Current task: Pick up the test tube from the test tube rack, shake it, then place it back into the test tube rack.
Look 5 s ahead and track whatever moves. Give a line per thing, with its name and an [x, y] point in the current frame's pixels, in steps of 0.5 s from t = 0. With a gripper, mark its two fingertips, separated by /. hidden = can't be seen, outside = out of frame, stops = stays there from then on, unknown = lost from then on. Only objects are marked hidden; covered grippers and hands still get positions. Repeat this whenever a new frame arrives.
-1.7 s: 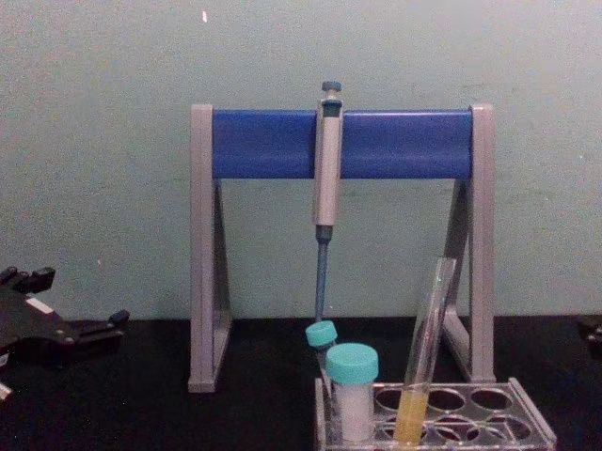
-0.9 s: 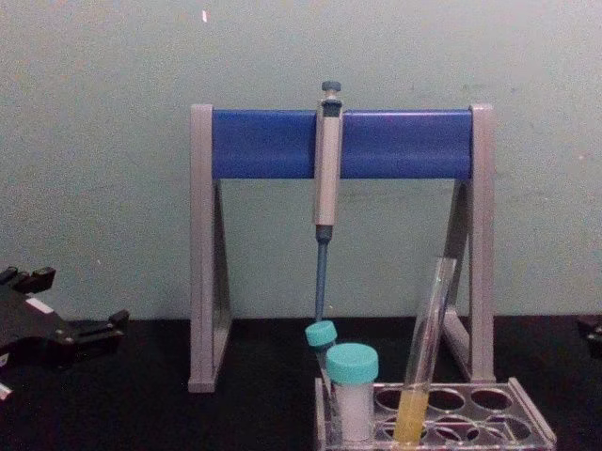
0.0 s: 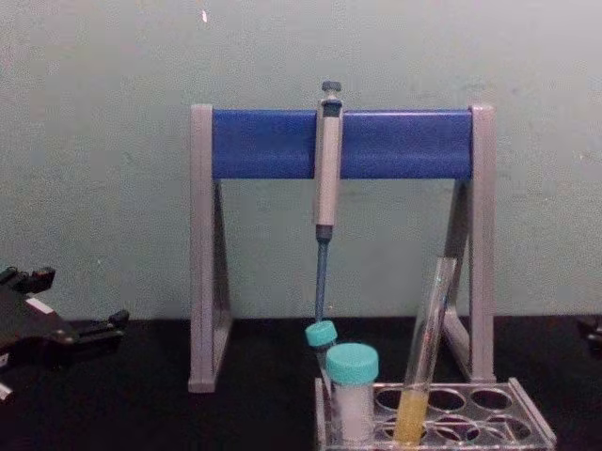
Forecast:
robot's right gripper: [585, 323]/outside [585, 323]/outside [585, 325]/outside [556, 341]/outside [493, 338]/[552, 313] [438, 322]/[491, 309] [412, 331]/[464, 317] [401, 337]/[453, 323] [399, 340]/[451, 324] [404, 336]/[444, 325] [420, 332]/[435, 328]

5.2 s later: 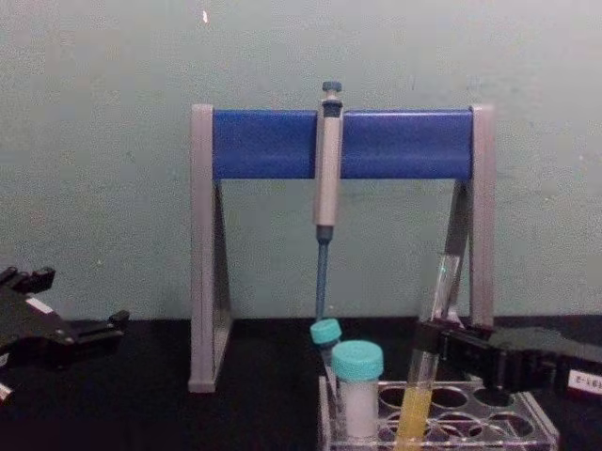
glass test tube with yellow liquid: [426, 356] [426, 356] [423, 354] [417, 351] [415, 342] [418, 319] [425, 287] [432, 256] [449, 258] [466, 261] [453, 257]
robot's right gripper: [422, 332]/[434, 328] [422, 332]/[434, 329] [418, 330]/[431, 323] [410, 329]/[422, 321] [402, 327]/[414, 318] [414, 267]/[427, 258] [423, 222]/[436, 213] [425, 218]/[438, 209] [433, 213]/[446, 206] [465, 208]/[478, 200] [441, 228]/[453, 219]

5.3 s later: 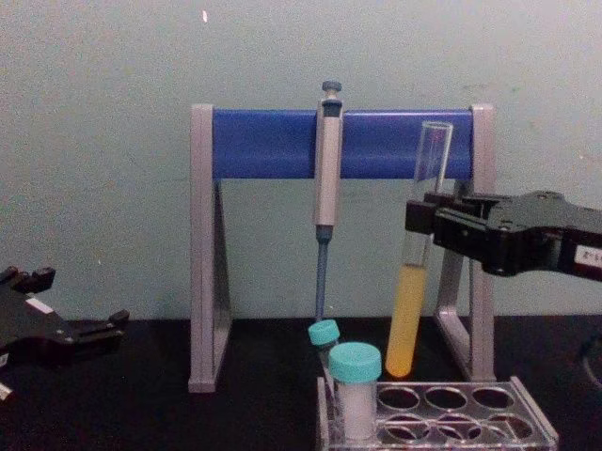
glass test tube with yellow liquid: [417, 250] [437, 236] [433, 239] [429, 242] [431, 244] [459, 243] [453, 254] [443, 261] [450, 237] [456, 238] [461, 242]
robot's right gripper: [412, 210]/[425, 203] [433, 198]/[447, 192] [467, 210]/[481, 203] [444, 234]/[457, 226] [424, 203]/[438, 197] [453, 205]/[467, 198] [483, 222]/[497, 215] [427, 211]/[441, 204] [444, 198]/[459, 192] [454, 198]/[468, 192] [460, 198]/[474, 191]

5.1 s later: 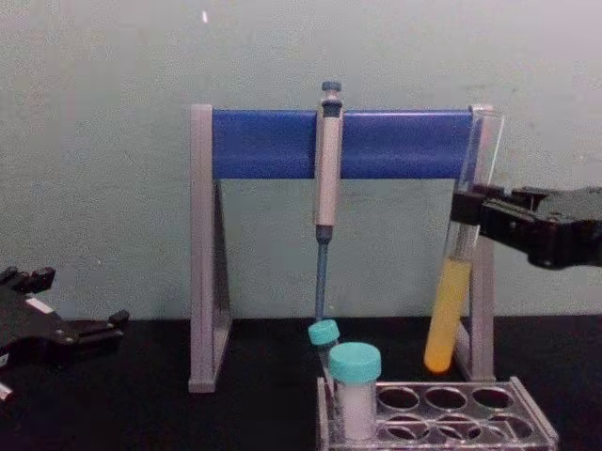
glass test tube with yellow liquid: [462, 242] [449, 267] [436, 292] [423, 316] [414, 335] [410, 347] [408, 352] [407, 354] [410, 355] [427, 359] [432, 360]
robot's right gripper: [459, 202]/[473, 196] [445, 241]/[458, 234] [426, 255]/[439, 247] [416, 278]/[429, 270] [406, 303]/[419, 294] [400, 322]/[414, 313] [399, 332]/[412, 323] [398, 334]/[411, 325] [397, 335]/[413, 324] [380, 344]/[423, 315] [375, 349]/[431, 312]

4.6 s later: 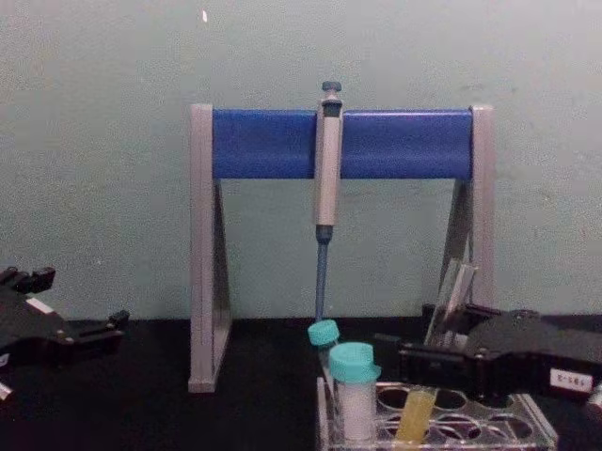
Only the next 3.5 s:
robot's right gripper: [378, 346]/[425, 314] [378, 340]/[433, 304] [464, 183]/[530, 157] [587, 238]/outside [571, 359]/outside [564, 378]/outside stops

